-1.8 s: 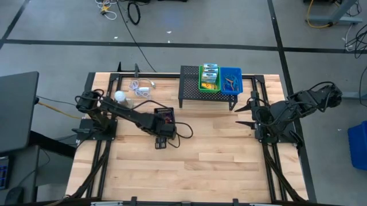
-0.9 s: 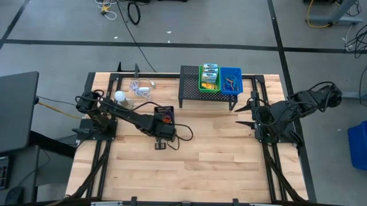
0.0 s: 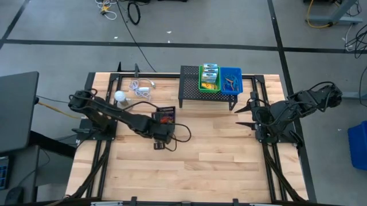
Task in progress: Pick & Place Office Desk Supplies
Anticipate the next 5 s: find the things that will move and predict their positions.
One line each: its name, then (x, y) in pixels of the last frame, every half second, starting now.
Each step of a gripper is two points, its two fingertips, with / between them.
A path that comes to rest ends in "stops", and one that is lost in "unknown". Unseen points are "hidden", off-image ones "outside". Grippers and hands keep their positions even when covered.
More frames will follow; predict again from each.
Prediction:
black basket with colorful items: (165, 118) (164, 112) (162, 106) (170, 96) (178, 88) (182, 84) (186, 81) (189, 78) stops
robot's left gripper: (165, 130)/(165, 130) (164, 126)/(165, 127) (163, 120)/(163, 121) (169, 110)/(169, 111) (176, 100)/(176, 101) (180, 94)/(180, 95) (186, 92)/(186, 92) stops

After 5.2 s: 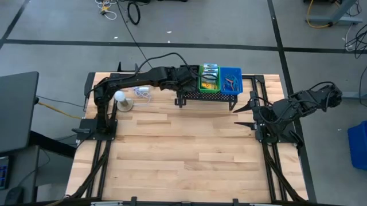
robot's left gripper: (187, 88)/(187, 90) (189, 89)/(188, 92) (189, 83)/(189, 92) (197, 80)/(196, 89) (182, 81)/(180, 91) (155, 91)/(153, 102) (142, 113)/(140, 123) (141, 134)/(137, 143) (140, 137)/(135, 146) (138, 144)/(132, 152) (139, 143)/(134, 151)
robot's right gripper: (234, 123)/(233, 112) (234, 123)/(233, 113) (234, 123)/(233, 112) (234, 122)/(233, 111) (249, 116)/(247, 105) (252, 120)/(250, 110) (248, 125)/(245, 116) (249, 128)/(246, 119) (243, 133)/(239, 124) (236, 134)/(233, 126) (233, 131)/(231, 122)

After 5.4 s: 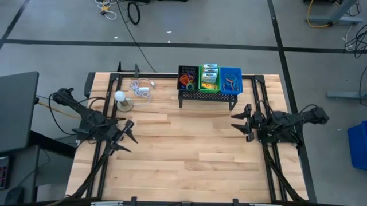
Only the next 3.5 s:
robot's left gripper: (138, 144)/(132, 152) (145, 131)/(142, 140) (146, 124)/(145, 133) (146, 118)/(145, 128) stops
robot's right gripper: (231, 124)/(231, 117) (230, 120)/(231, 113) (230, 115)/(231, 108) stops

